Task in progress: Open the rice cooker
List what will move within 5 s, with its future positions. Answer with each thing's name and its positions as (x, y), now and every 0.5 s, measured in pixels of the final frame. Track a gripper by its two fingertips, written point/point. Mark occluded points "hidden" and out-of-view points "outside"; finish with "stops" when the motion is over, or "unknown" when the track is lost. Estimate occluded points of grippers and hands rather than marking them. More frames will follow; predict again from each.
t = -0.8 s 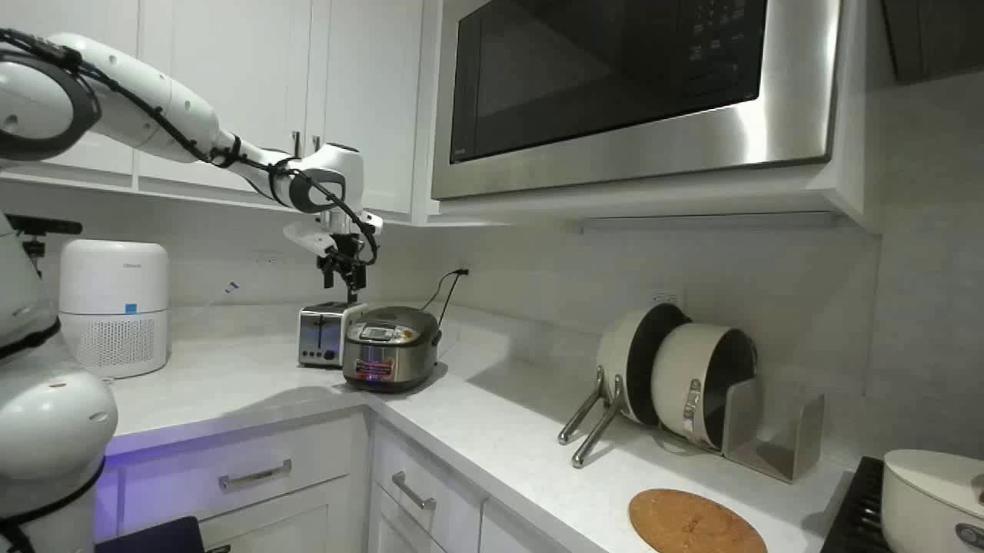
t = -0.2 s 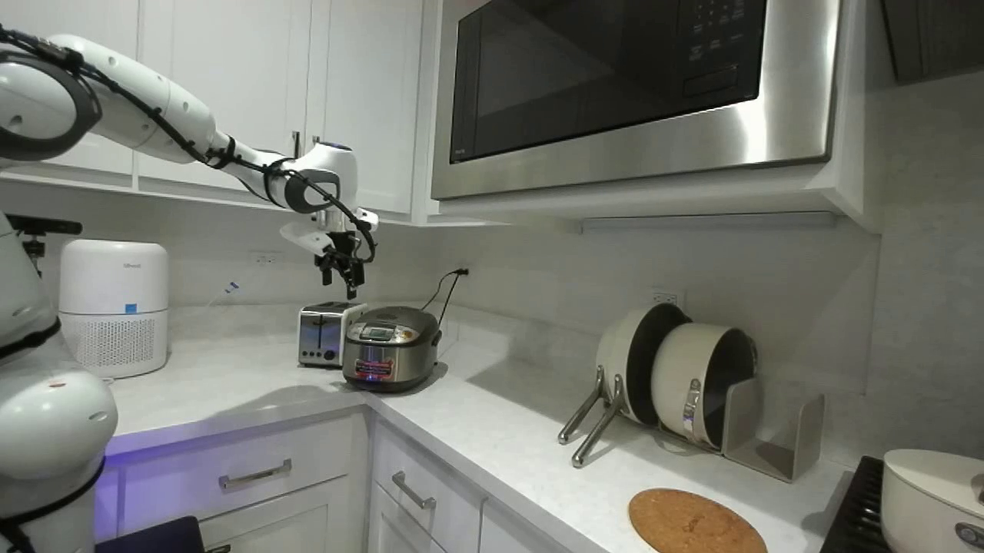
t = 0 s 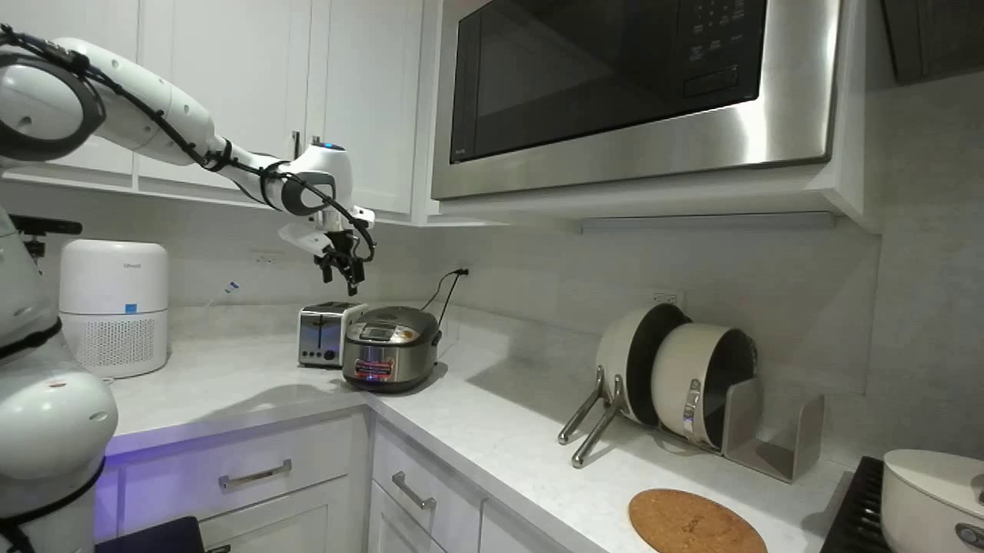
gripper: (353, 294)/(329, 282) (356, 295)/(343, 291) (361, 287)/(360, 287) (367, 282)/(366, 282) (373, 294)/(372, 294) (379, 302)/(378, 302) (387, 302)/(386, 302) (385, 308)/(384, 308) (389, 316)/(388, 316) stops

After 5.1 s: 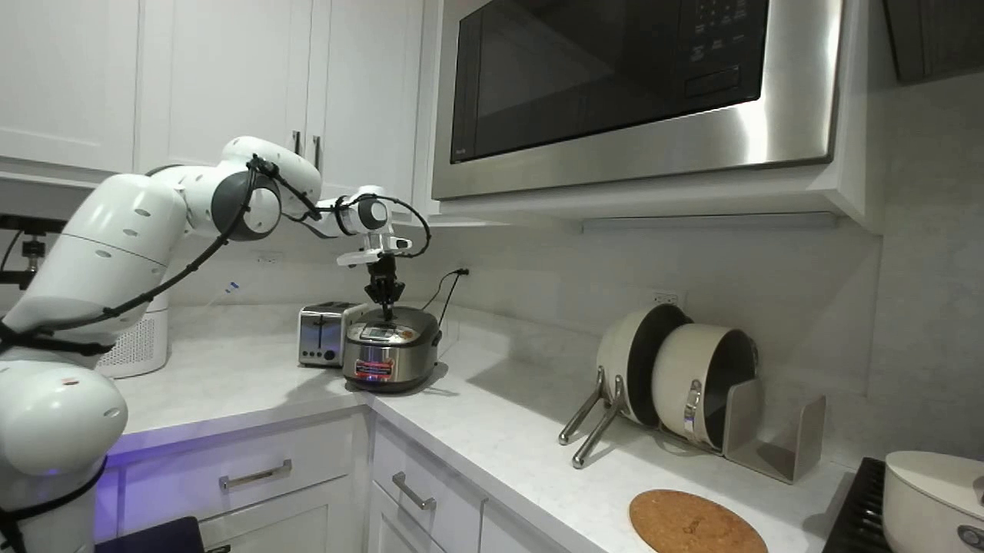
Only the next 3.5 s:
rice cooker lid: (398, 318) (398, 318) (398, 316) (398, 307) (399, 298) stops
gripper: (388, 317)/(387, 317) (388, 318)/(387, 318) (387, 314)/(386, 314) (387, 290)/(386, 290) (383, 274)/(381, 274) (386, 250)/(370, 249) (386, 236)/(362, 233) (383, 238)/(360, 235)

